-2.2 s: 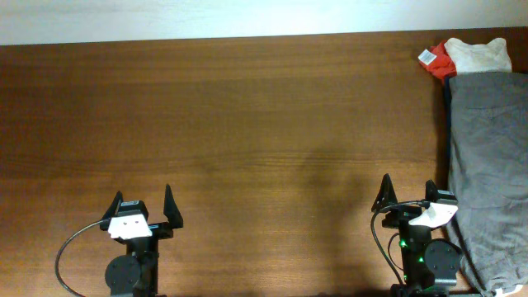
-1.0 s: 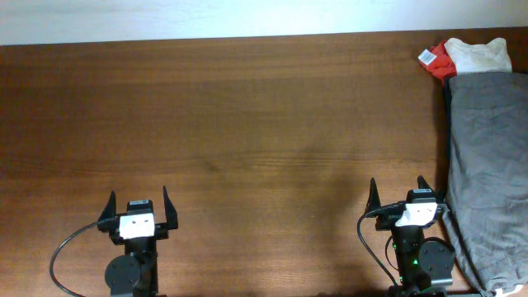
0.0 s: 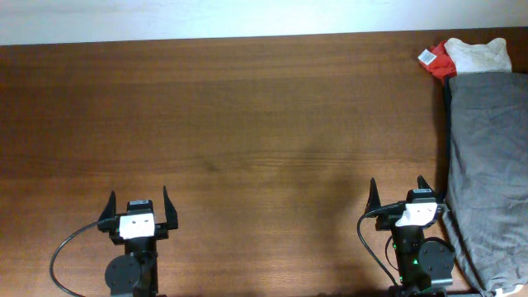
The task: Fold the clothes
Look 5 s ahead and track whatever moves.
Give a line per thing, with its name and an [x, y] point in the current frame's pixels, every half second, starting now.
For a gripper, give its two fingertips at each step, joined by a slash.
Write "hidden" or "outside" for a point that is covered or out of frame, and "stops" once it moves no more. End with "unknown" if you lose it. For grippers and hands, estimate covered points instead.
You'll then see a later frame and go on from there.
right gripper: [373, 177]/[420, 175] [373, 177]/[420, 175] [373, 177]/[420, 175] [373, 177]/[420, 175] [373, 177]/[420, 175] [373, 177]/[420, 175] [373, 177]/[420, 175] [373, 177]/[420, 175] [373, 177]/[420, 175] [373, 177]/[420, 175] [364, 182]/[406, 176]

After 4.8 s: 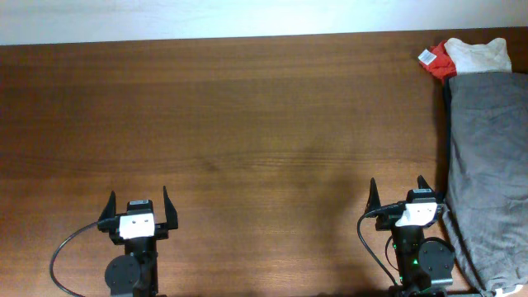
grey shorts: [493, 177] [493, 177] [493, 177] [493, 177] [493, 177] [493, 177] [493, 177] [493, 177] [493, 177] [493, 177] [451, 171]
right gripper: [373, 177]/[420, 175] [351, 189]/[386, 178] [363, 171]/[404, 158] [403, 120]/[437, 100] [445, 80]/[450, 50] [463, 89]/[465, 62] [457, 98]/[460, 73] [450, 107]/[454, 83] [453, 106]/[455, 84] [455, 100]/[456, 94] [403, 103]/[404, 98]

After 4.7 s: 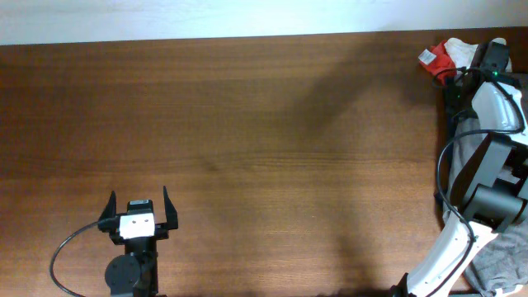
grey shorts: [494, 177] [413, 166] [332, 156] [279, 158] [267, 165] stops
left gripper: [113, 191]/[164, 186] [113, 191]/[164, 186] [113, 191]/[164, 186] [113, 191]/[164, 186] [113, 191]/[164, 186] [119, 184]/[170, 182] [133, 169]/[181, 176] [146, 155]/[193, 169] [152, 143]/[189, 163] [150, 135]/[166, 159] [149, 131]/[161, 156]
right gripper: [457, 99]/[458, 93] [356, 107]/[357, 101] [255, 115]/[256, 109] [232, 126]/[231, 109] [323, 128]/[325, 97] [391, 120]/[399, 89] [399, 119]/[409, 88] [407, 118]/[419, 87] [411, 118]/[425, 87] stops

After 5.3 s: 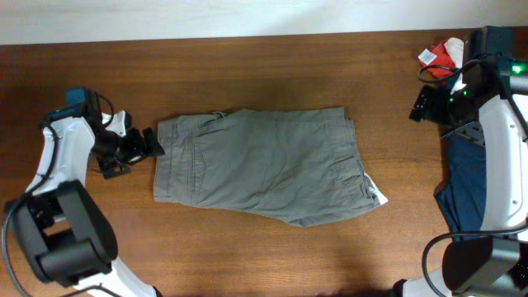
grey shorts: [267, 165] [267, 165] [267, 165] [267, 165] [242, 165] [207, 165] [179, 166] [193, 170] [178, 168] [160, 170] [150, 174]
left gripper: [149, 129]/[163, 153] [158, 135]/[174, 159] [161, 132]/[180, 155] [167, 151]/[175, 160] [150, 144]/[153, 149] [123, 124]/[126, 130] [108, 107]/[110, 113] [161, 107]/[163, 113] [126, 117]/[128, 123] [94, 120]/[97, 125] [84, 119]/[86, 124]

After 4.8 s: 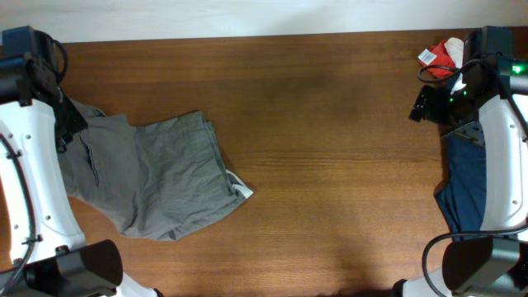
grey shorts: [149, 173] [152, 174] [166, 176] [176, 177] [173, 176] stops
left gripper: [82, 120]/[84, 125] [87, 118]/[90, 123] [131, 121]/[132, 126] [171, 123]/[172, 128] [186, 130]/[187, 135] [195, 137]/[196, 142] [215, 151]/[216, 156] [217, 166]/[220, 170] [215, 165]/[219, 170] [212, 163]/[215, 168] [207, 160]/[210, 164]

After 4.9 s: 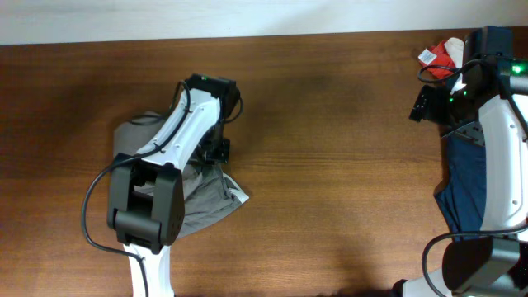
grey shorts: [170, 177] [172, 179] [173, 182] [177, 185] stops
left gripper: [207, 160]/[210, 164] [206, 159]/[210, 163] [213, 177]/[216, 181] [216, 194]/[219, 197] [219, 210]/[223, 213] [217, 179]/[225, 183] [216, 147]/[228, 153] [213, 86]/[219, 123] [163, 106]/[173, 139] [139, 132]/[153, 158] [125, 145]/[142, 168]

